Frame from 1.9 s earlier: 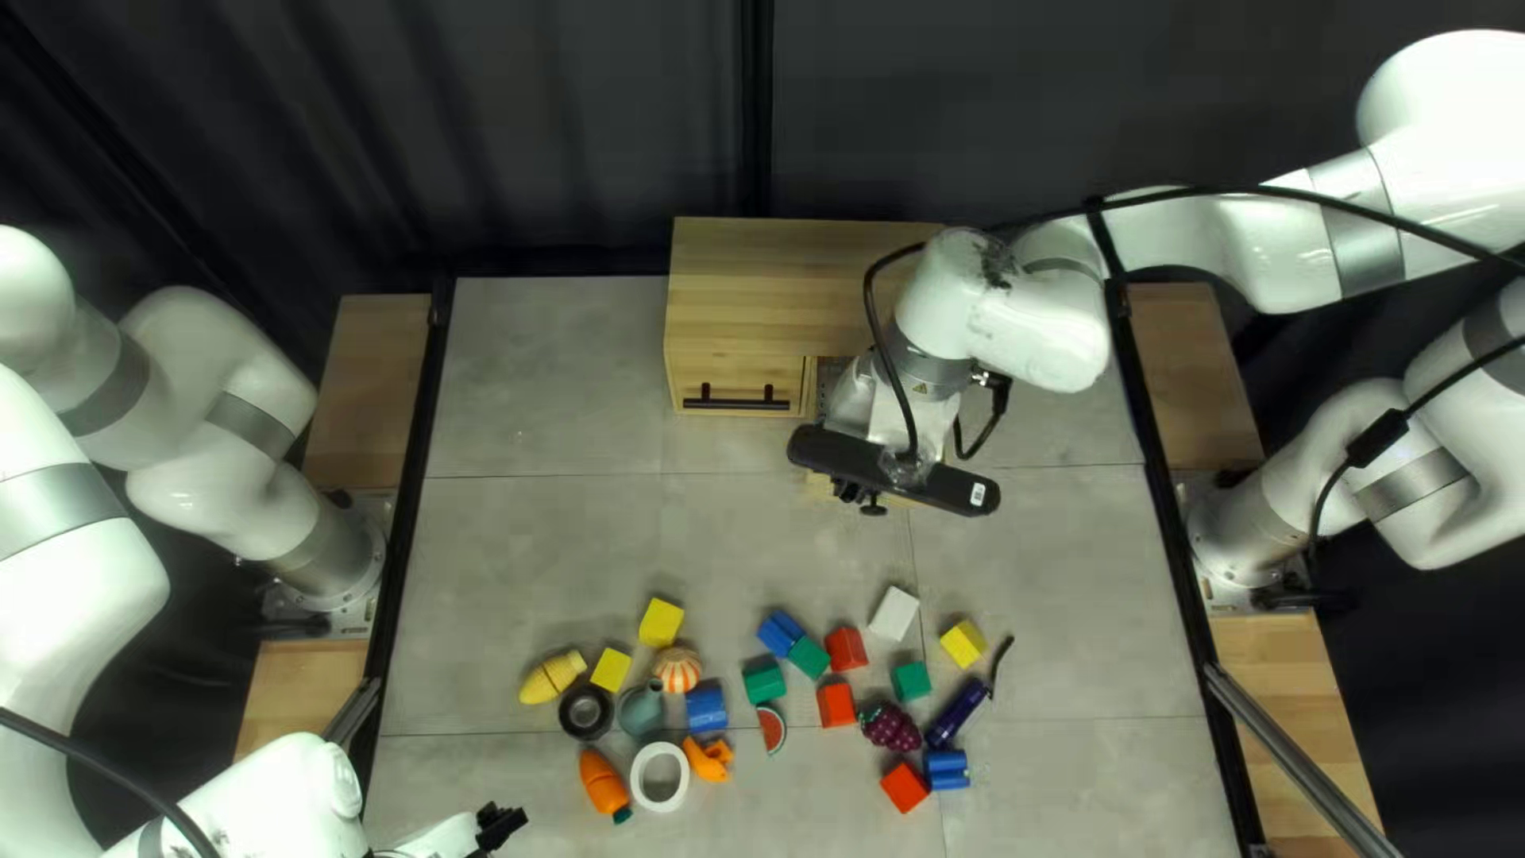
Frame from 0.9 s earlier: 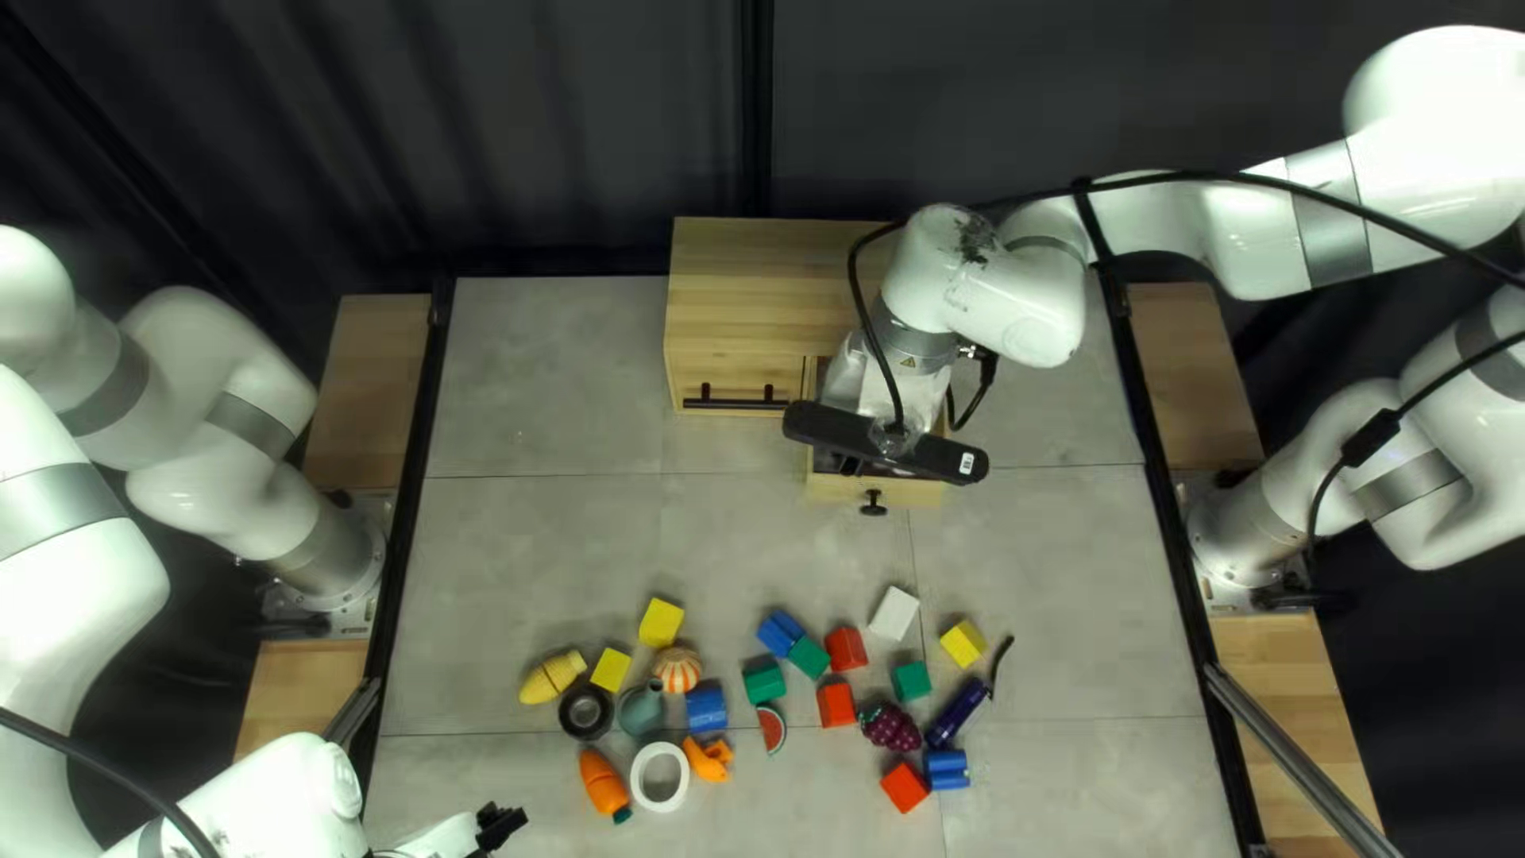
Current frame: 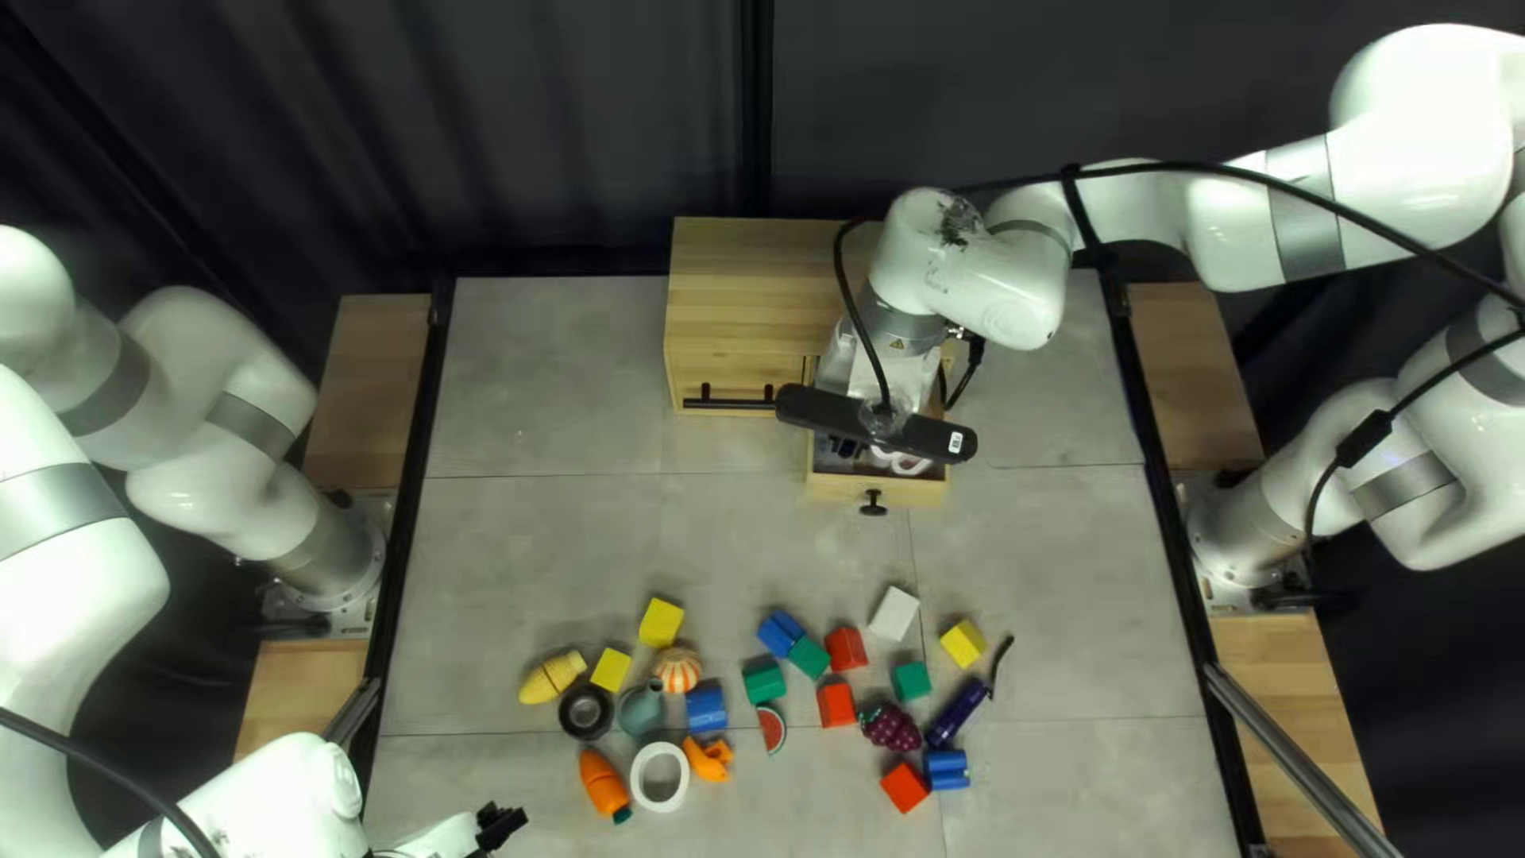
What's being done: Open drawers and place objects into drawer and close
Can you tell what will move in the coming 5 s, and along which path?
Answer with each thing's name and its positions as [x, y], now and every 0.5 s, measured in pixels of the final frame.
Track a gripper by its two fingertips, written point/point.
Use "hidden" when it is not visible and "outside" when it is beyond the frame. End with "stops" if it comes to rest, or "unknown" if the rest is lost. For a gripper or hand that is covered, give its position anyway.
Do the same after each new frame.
right gripper: [832, 446]/[855, 450] [818, 444]/[880, 457] [846, 474]/[929, 497] [906, 528]/[997, 563] [959, 583]/[1043, 641] [970, 593]/[1051, 655] [972, 591]/[1052, 653] [974, 587]/[1054, 651] [977, 584]/[1056, 648] [959, 582]/[1037, 649] [947, 590]/[1022, 656]

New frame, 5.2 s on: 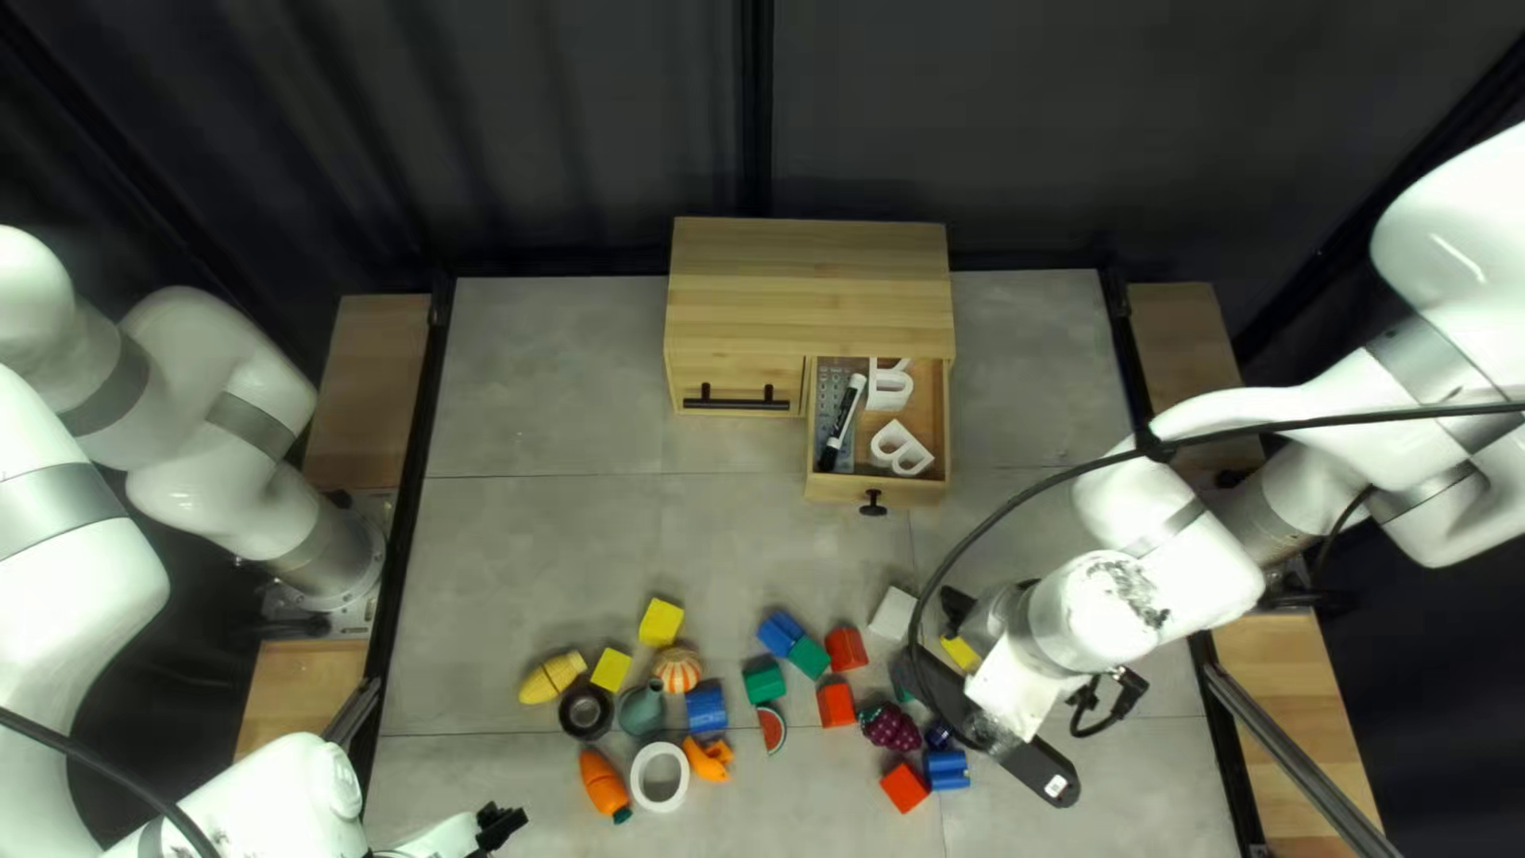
right gripper: [941, 593]/[1013, 660] [943, 586]/[1011, 654] [945, 578]/[1009, 648] [946, 571]/[1008, 643] [946, 567]/[1006, 640] [928, 559]/[999, 620] [898, 548]/[989, 589] [855, 535]/[955, 566] [845, 530]/[947, 558] [844, 528]/[945, 551] [834, 537]/[935, 551]

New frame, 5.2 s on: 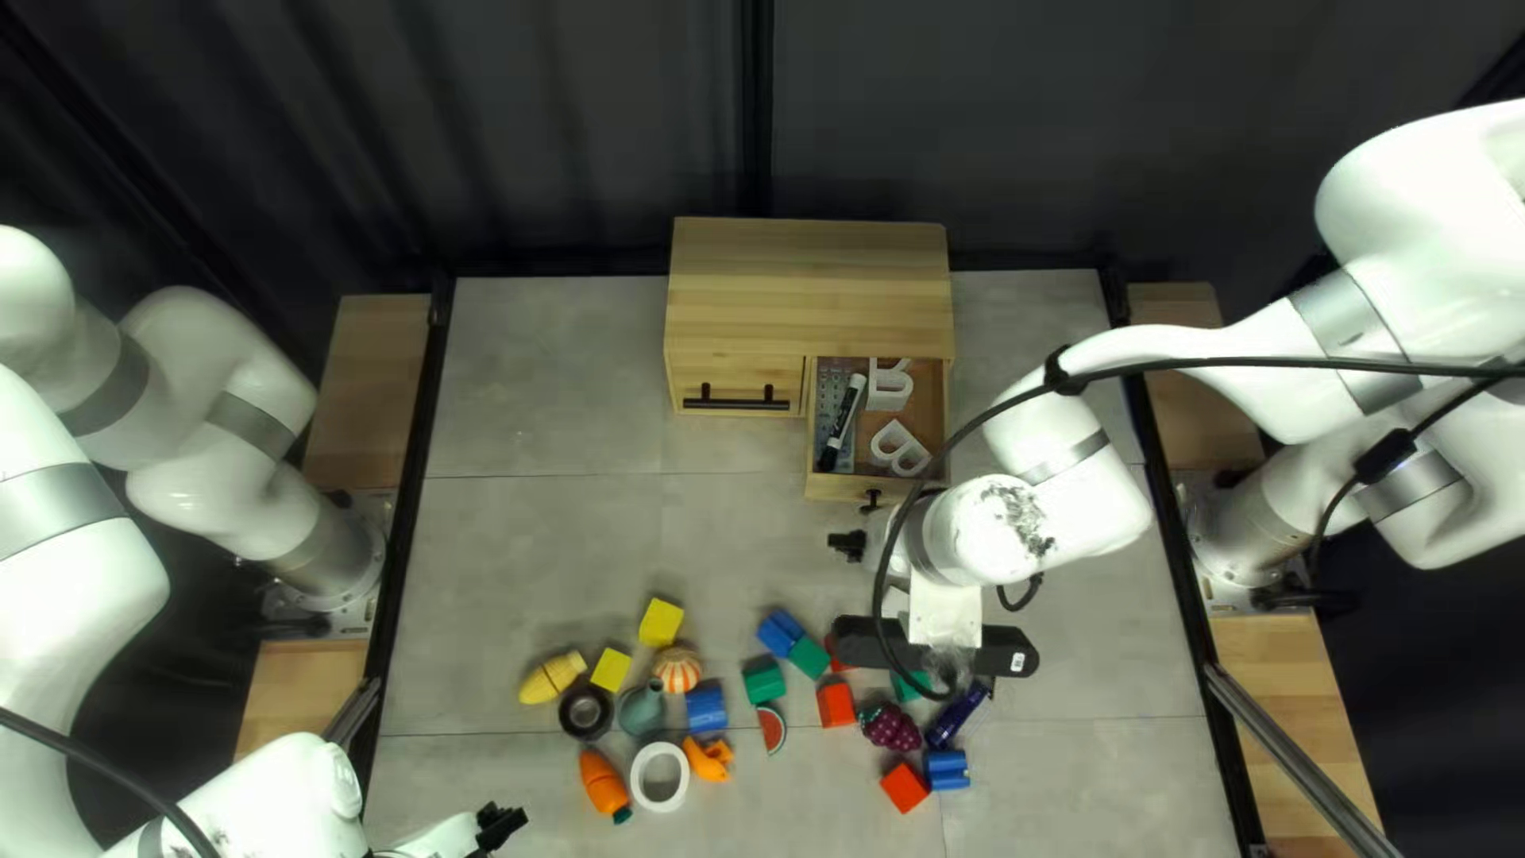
right gripper: [829, 541]/[932, 551] [809, 530]/[911, 537] [813, 524]/[915, 531] [810, 526]/[913, 531] [810, 514]/[913, 519] [813, 507]/[916, 513] [817, 501]/[919, 508] [820, 496]/[922, 501] [818, 489]/[921, 493] [813, 476]/[916, 481] [808, 456]/[910, 461]

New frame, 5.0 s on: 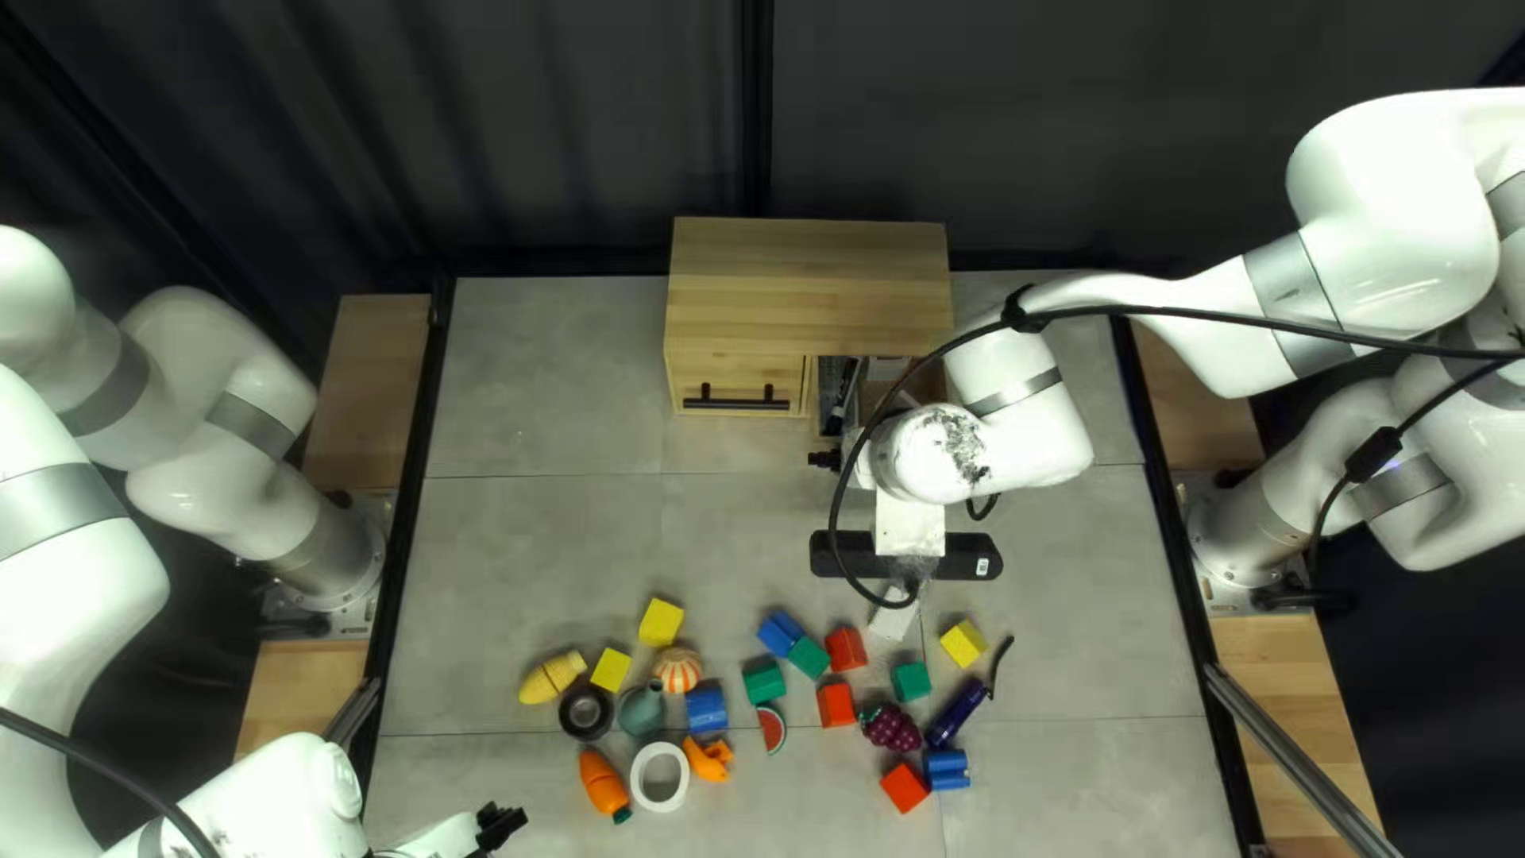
wooden drawer with black knob, holding marker and white parts: [877, 405] [877, 398] [877, 390] [877, 385] stops
right gripper: [808, 458]/[910, 462] [806, 438]/[908, 445] [805, 422]/[908, 429] [805, 405]/[908, 415] [805, 390]/[908, 400] [804, 387]/[907, 398] [803, 383]/[905, 395] [802, 378]/[904, 391] [801, 373]/[903, 387] [804, 386]/[907, 398] [825, 430]/[928, 446]

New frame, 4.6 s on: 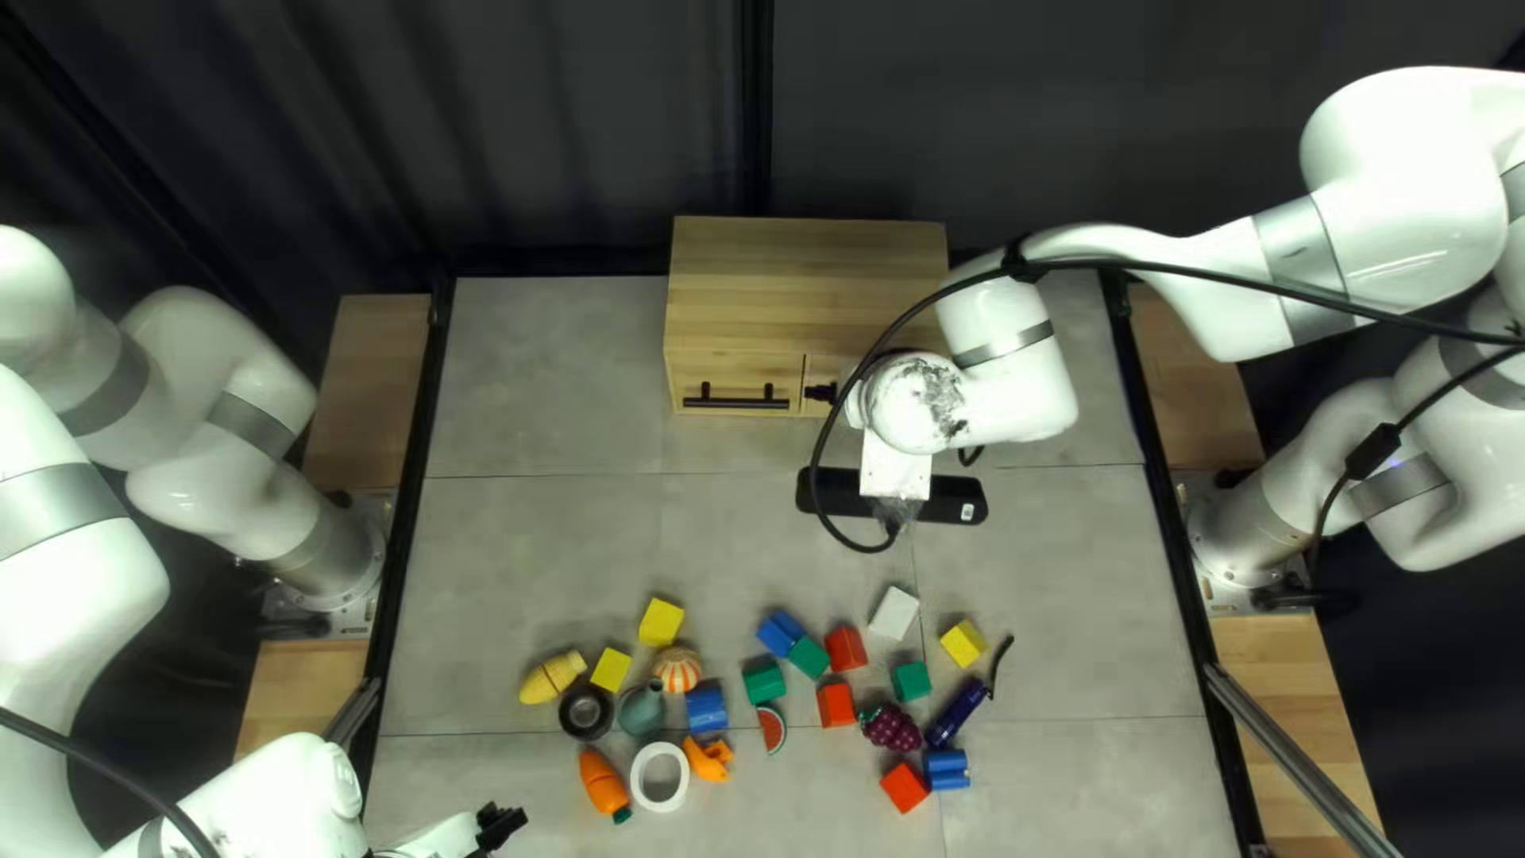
right gripper: [805, 391]/[908, 403] [832, 444]/[934, 461] [835, 463]/[937, 475] [838, 482]/[939, 490] [841, 500]/[941, 505] [821, 474]/[919, 474] [807, 452]/[905, 450] [803, 439]/[901, 437] stops

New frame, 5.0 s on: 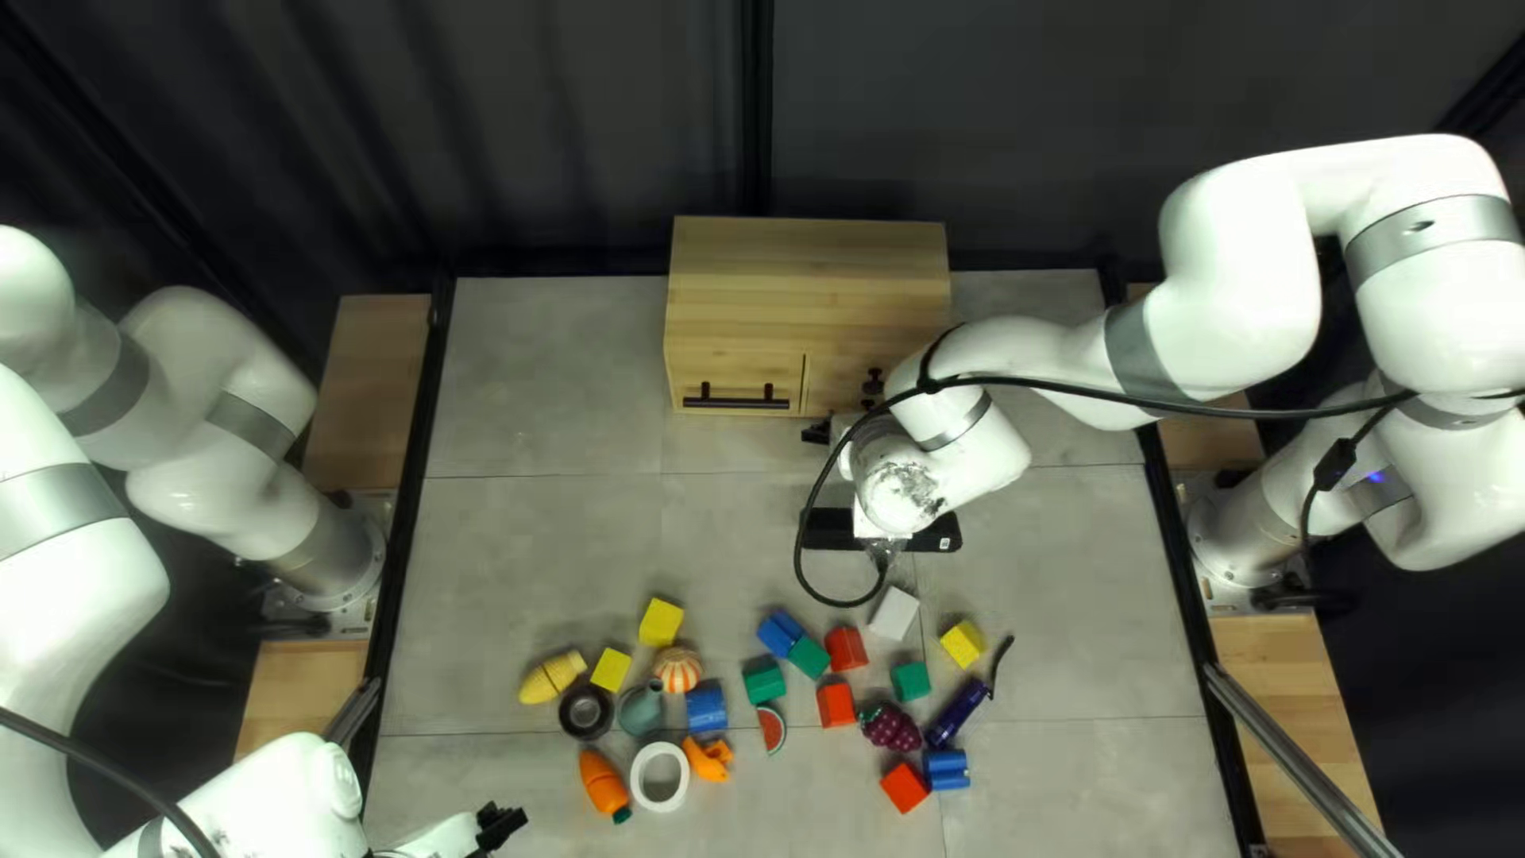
right gripper: [801, 434]/[898, 431] [818, 430]/[890, 428] [835, 426]/[881, 425] [852, 422]/[872, 422] [852, 423]/[871, 423] [852, 425]/[871, 425] [851, 426]/[870, 426] [851, 431]/[870, 431] stops

